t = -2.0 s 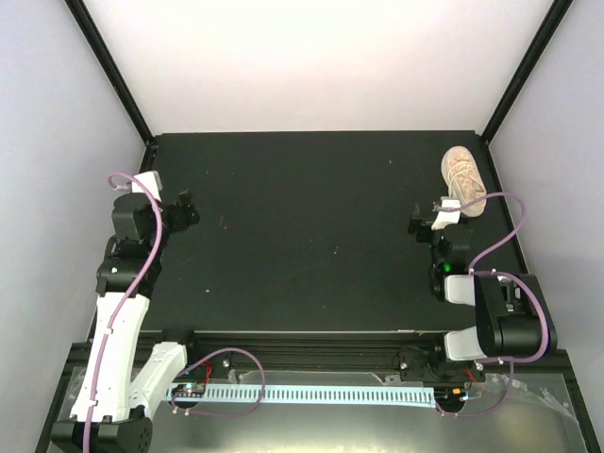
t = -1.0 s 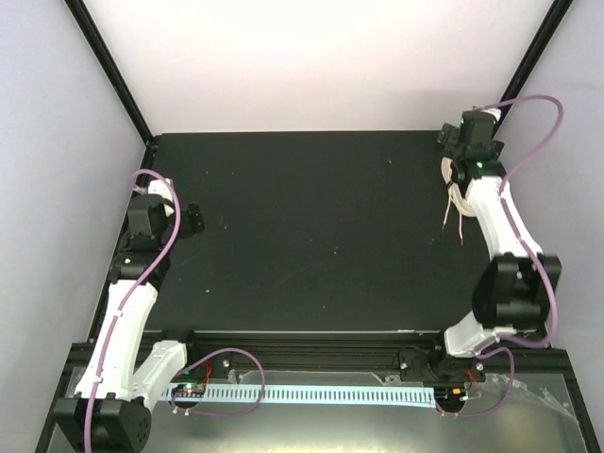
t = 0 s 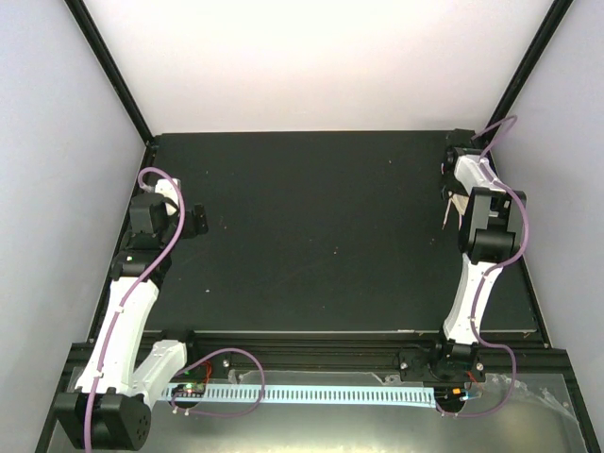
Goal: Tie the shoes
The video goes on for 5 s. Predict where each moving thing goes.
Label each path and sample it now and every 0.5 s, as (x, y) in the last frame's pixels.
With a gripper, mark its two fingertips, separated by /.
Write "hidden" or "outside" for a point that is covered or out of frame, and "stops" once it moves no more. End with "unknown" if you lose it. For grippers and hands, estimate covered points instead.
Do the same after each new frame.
beige lace-up sneaker: (463, 181) (469, 195) (419, 204) (320, 213) (353, 241) (350, 245) stops
robot's right gripper: (457, 189)/(476, 194) (466, 199)/(467, 199) (420, 202)/(421, 202) (327, 218)/(328, 218) (351, 251)/(352, 251) (347, 231)/(382, 232) (346, 253)/(377, 253) (295, 247)/(311, 236) (287, 258)/(297, 246) (292, 254)/(300, 245) (289, 244)/(298, 233)

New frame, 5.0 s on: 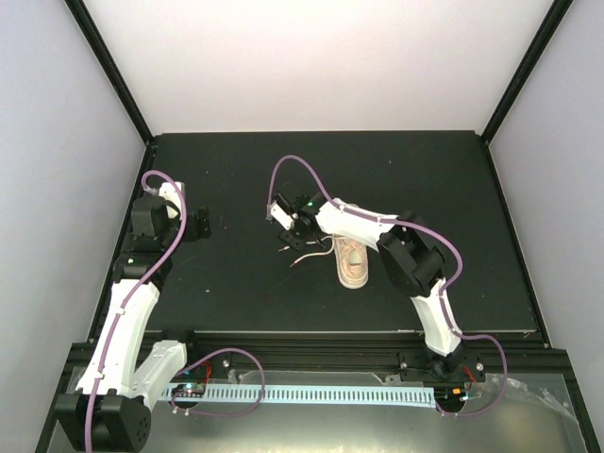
beige lace-up sneaker: (350, 245) (350, 245) (350, 245) (350, 245) (350, 245) (350, 245) (345, 257) (336, 275) (333, 280) stops
robot's right gripper: (289, 244)/(298, 232) (292, 247)/(299, 237) (297, 242)/(297, 242) (392, 180)/(392, 180) (408, 209)/(445, 215) (360, 249)/(389, 249) (352, 257)/(368, 257) (343, 284)/(346, 284) (331, 264)/(363, 259) (278, 273)/(294, 261) (280, 273)/(288, 264)

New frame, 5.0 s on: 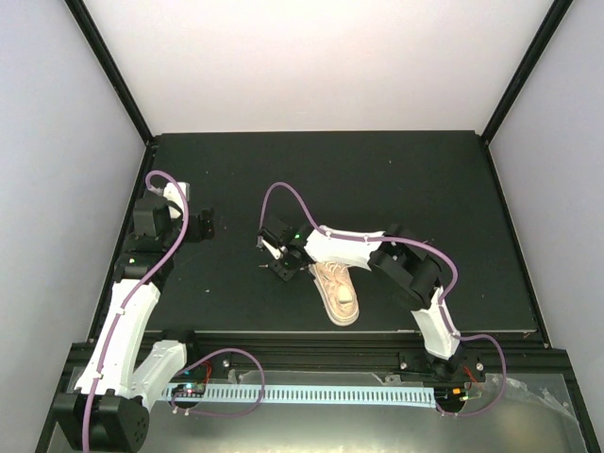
beige lace-up sneaker: (333, 280) (333, 280) (333, 280) (333, 280) (333, 280) (333, 280) (332, 277) (327, 262) (323, 255) stops
robot's left gripper: (175, 210)/(213, 211) (175, 210)/(213, 211) (175, 210)/(213, 211) (178, 211)/(215, 212) (268, 233)/(296, 240) (304, 264)/(329, 263) (309, 267)/(323, 265) (304, 245)/(315, 244) (295, 221)/(316, 232) (325, 226)/(337, 238) (331, 229)/(332, 229)
robot's right gripper: (280, 272)/(288, 263) (271, 260)/(280, 249) (273, 268)/(282, 257) (282, 257)/(282, 257) (345, 190)/(345, 190) (355, 219)/(355, 219) (352, 218)/(352, 218) (345, 213)/(345, 213) (337, 195)/(337, 195) stops

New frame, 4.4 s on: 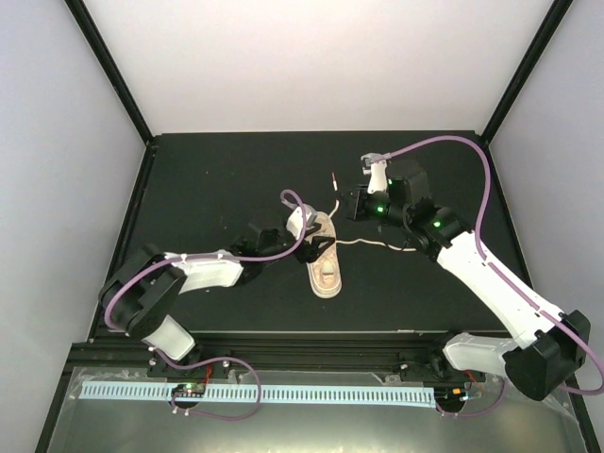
beige lace-up sneaker: (323, 255) (323, 255) (323, 255) (323, 255) (323, 255) (323, 255) (323, 255) (323, 255) (323, 255) (322, 258) (317, 282)
robot's left gripper: (321, 226)/(334, 240) (334, 227)/(334, 228) (320, 237)/(321, 237) (314, 247)/(314, 247) (315, 244)/(315, 244) (314, 245)/(315, 246) (315, 248)/(315, 248) (314, 252)/(314, 252) (310, 250)/(311, 250) (308, 249)/(309, 250) (303, 257)/(303, 258)
robot's right gripper: (337, 194)/(337, 194) (338, 193)/(338, 193) (322, 198)/(326, 198) (353, 208)/(380, 212) (382, 247)/(407, 258) (374, 240)/(395, 256) (376, 232)/(387, 241) (381, 236)/(381, 236) (340, 240)/(361, 242) (327, 271)/(335, 271) (337, 299)/(339, 299)

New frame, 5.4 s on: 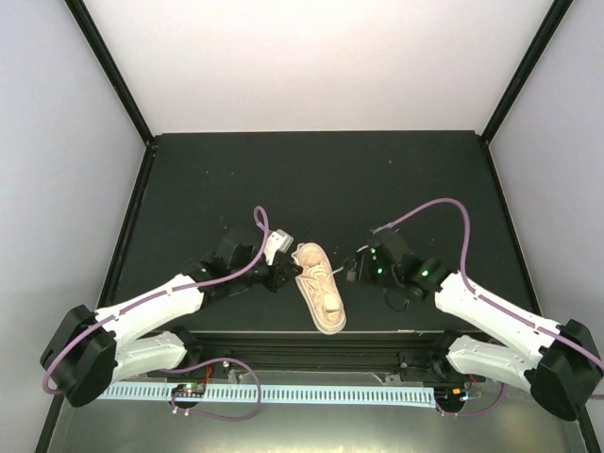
robot's left gripper: (301, 269)/(301, 270) (295, 266)/(295, 267) (296, 266)/(296, 266) (312, 267)/(313, 267) (325, 263)/(326, 264) (330, 265)/(332, 268) (335, 262)/(338, 268) (337, 261)/(337, 262) (323, 275)/(323, 276) stops
robot's right gripper: (344, 264)/(372, 270) (338, 249)/(361, 262) (332, 254)/(346, 265) (338, 246)/(338, 246) (333, 242)/(333, 242) (331, 243)/(331, 243) (330, 243)/(330, 243) (326, 243)/(326, 243) (301, 240)/(305, 239) (322, 228)/(340, 227) (316, 260)/(330, 263)

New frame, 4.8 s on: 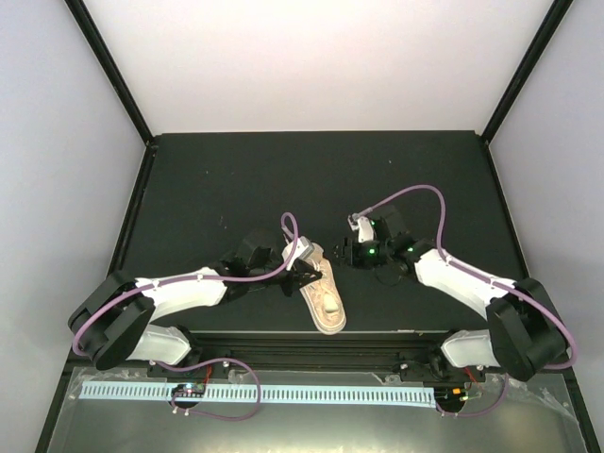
robot's right gripper: (323, 255)/(339, 257) (308, 263)/(319, 266) (307, 266)/(308, 267) (333, 257)/(333, 257) (340, 285)/(347, 286) (340, 268)/(356, 268) (328, 270)/(339, 265) (330, 261)/(330, 261) (311, 299)/(312, 298) (326, 283)/(344, 272) (316, 283)/(328, 271)

